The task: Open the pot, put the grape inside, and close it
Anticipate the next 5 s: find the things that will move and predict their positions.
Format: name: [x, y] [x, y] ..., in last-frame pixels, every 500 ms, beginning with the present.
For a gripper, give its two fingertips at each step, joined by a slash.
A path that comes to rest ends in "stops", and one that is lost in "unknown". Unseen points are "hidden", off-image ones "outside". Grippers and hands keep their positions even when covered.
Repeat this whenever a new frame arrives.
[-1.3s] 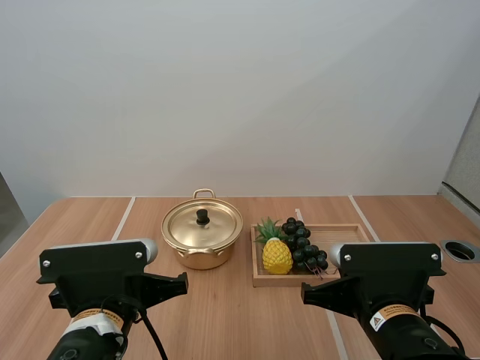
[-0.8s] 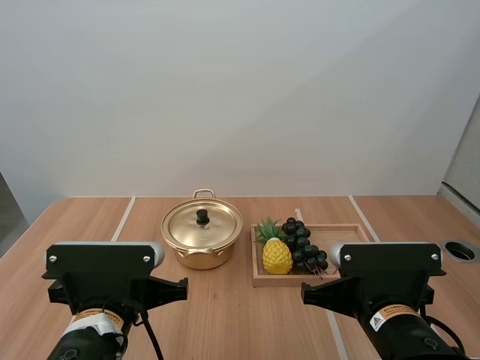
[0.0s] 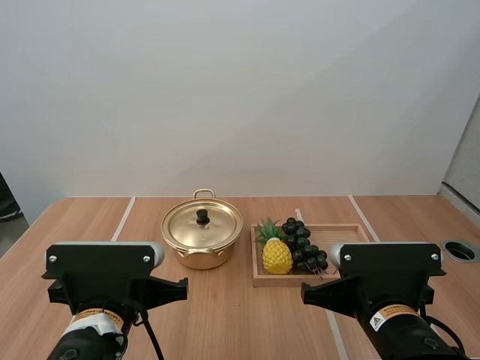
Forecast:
robot's left gripper: [137, 258]/[137, 258] [126, 214]/[126, 214] [55, 77]/[55, 77] outside outside outside/[91, 33] [120, 83]/[171, 104] [164, 154]/[197, 171] [193, 186]/[218, 202] [190, 189]/[213, 206] [191, 197]/[213, 211]
robot's right gripper: [346, 268]/[346, 268] [351, 239]/[351, 239] [422, 72]/[422, 72] outside outside outside [341, 59]/[401, 48] [328, 99]/[378, 88] [328, 102]/[378, 90] [322, 102]/[371, 91] [320, 104]/[369, 93]

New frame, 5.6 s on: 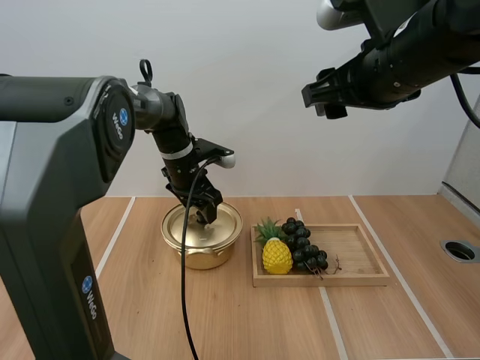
gold pot lid with black knob: [202, 223] [200, 211] [198, 198] [191, 78] hidden hidden hidden hidden hidden hidden hidden
bunch of dark grapes: [305, 246] [305, 246] [305, 246] [305, 246] [305, 246] [305, 246] [305, 246] [305, 246] [305, 246] [305, 247] [307, 235]
robot's left gripper: [192, 207]/[213, 221] [196, 211]/[209, 219] [198, 204]/[206, 210] [188, 77]/[200, 84] outside outside stops
robot's right gripper: [319, 107]/[367, 96] [317, 107]/[365, 96] [316, 107]/[364, 97] [316, 107]/[364, 97] [313, 121]/[359, 111] [297, 170]/[334, 163] [290, 217]/[323, 211] [290, 232]/[322, 226] [287, 239]/[317, 234] [287, 248]/[316, 243] [293, 247]/[310, 244]

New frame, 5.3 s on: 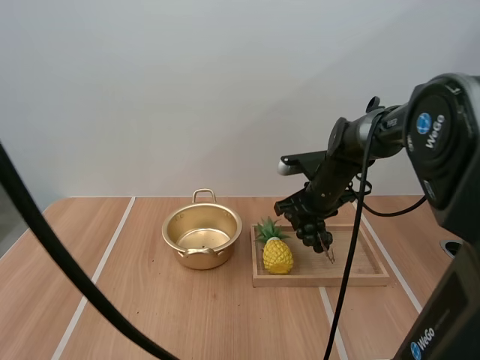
bunch of dark grapes: [310, 223] [299, 170] [253, 150] [207, 167] [195, 193] [193, 215] [202, 225] [203, 229] [202, 232] stops
robot's right gripper: [294, 227]/[312, 224] [299, 167]/[316, 161] [236, 146]/[252, 137] [195, 180]/[209, 171] [179, 200]/[192, 191] [184, 224]/[195, 214] [200, 230]/[210, 221] [204, 242]/[213, 233] [205, 244]/[215, 235] [201, 253]/[220, 234] [196, 230]/[218, 211]

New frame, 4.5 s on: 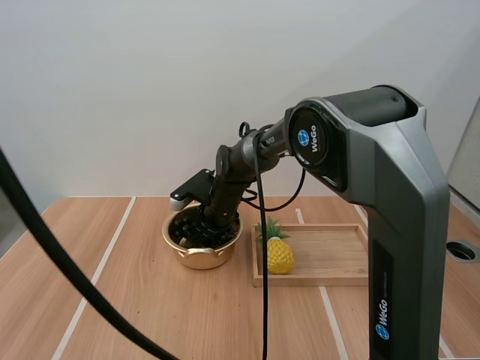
gold pot lid with black knob: hidden hidden hidden hidden hidden hidden hidden [168, 41] [186, 118] [201, 184] [202, 204]
robot's left gripper: outside outside outside outside outside outside outside [162, 45]/[176, 55] [182, 134]/[192, 142] [200, 172]/[208, 178] [201, 195]/[208, 201]
robot's right gripper: [201, 253]/[220, 234] [196, 230]/[218, 211] [204, 201]/[227, 179] [229, 154]/[261, 130] [276, 141]/[306, 118] [308, 117]/[309, 117] stops

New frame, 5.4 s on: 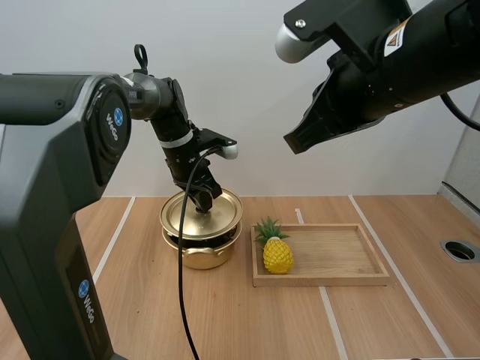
gold pot lid with black knob: [201, 214] [201, 217] [202, 221] [202, 224] stops
robot's left gripper: [202, 202]/[208, 208] [202, 213]/[209, 218] [203, 212]/[210, 218] [202, 216]/[209, 221] [202, 217]/[209, 222] [198, 213]/[219, 225] [197, 136]/[221, 150] outside/[210, 13] outside outside outside
robot's right gripper: [310, 119]/[310, 119] [310, 120]/[310, 120] [310, 120]/[310, 120] [310, 120]/[310, 120] [310, 120]/[310, 120] [310, 121]/[310, 121] [310, 121]/[310, 121] [310, 121]/[310, 121] outside outside outside

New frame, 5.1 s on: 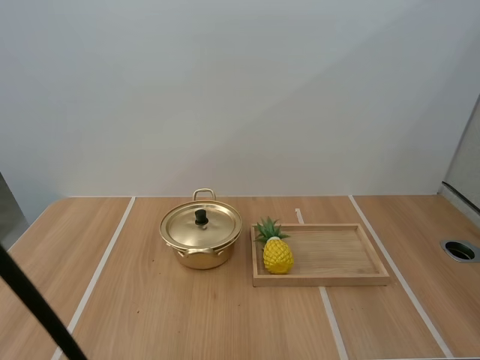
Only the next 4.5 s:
robot's left gripper: outside outside [12, 108]/[12, 108] [83, 194]/[83, 194] [126, 236]/[126, 236] [122, 256]/[122, 256] [123, 257]/[123, 257] [150, 258]/[150, 258] stops
robot's right gripper: outside outside [450, 124]/[450, 124] [388, 195]/[388, 195] [358, 242]/[358, 242] [368, 268]/[368, 268] [373, 270]/[373, 270] [373, 270]/[373, 270] [373, 270]/[373, 270] [368, 271]/[368, 271]

